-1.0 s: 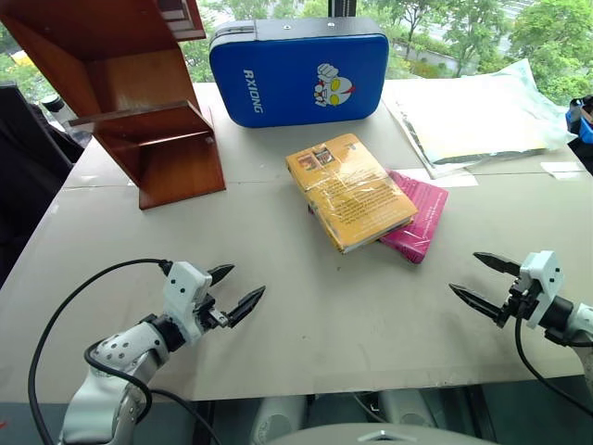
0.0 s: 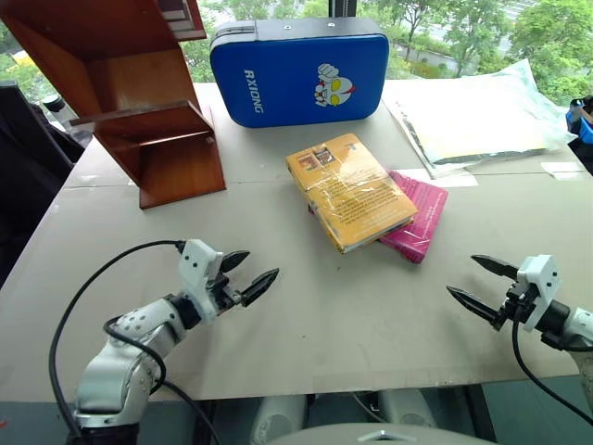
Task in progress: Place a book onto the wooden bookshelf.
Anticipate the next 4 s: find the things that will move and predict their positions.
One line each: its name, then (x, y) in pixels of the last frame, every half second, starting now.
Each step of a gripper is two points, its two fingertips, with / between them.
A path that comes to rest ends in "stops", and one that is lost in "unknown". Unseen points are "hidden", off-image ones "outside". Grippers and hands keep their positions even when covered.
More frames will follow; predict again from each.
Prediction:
yellow book: (351, 193) (351, 193) (356, 192) (340, 154) (283, 83) (214, 59) (166, 80) (158, 87) (162, 87)
left gripper: (250, 252)/(279, 269) (316, 234)/(331, 227) (341, 222)/(349, 211) (331, 195)/(336, 183) (261, 112)/(268, 120) (175, 56)/(182, 80) (135, 71)/(142, 95) (125, 75)/(132, 101) (123, 82)/(159, 120)
right gripper: (471, 256)/(446, 286) (461, 231)/(435, 270) (466, 229)/(437, 268) (468, 211)/(438, 250) (444, 163)/(417, 202) (408, 125)/(385, 165) (397, 113)/(366, 157) (402, 114)/(370, 155) (405, 117)/(373, 158)

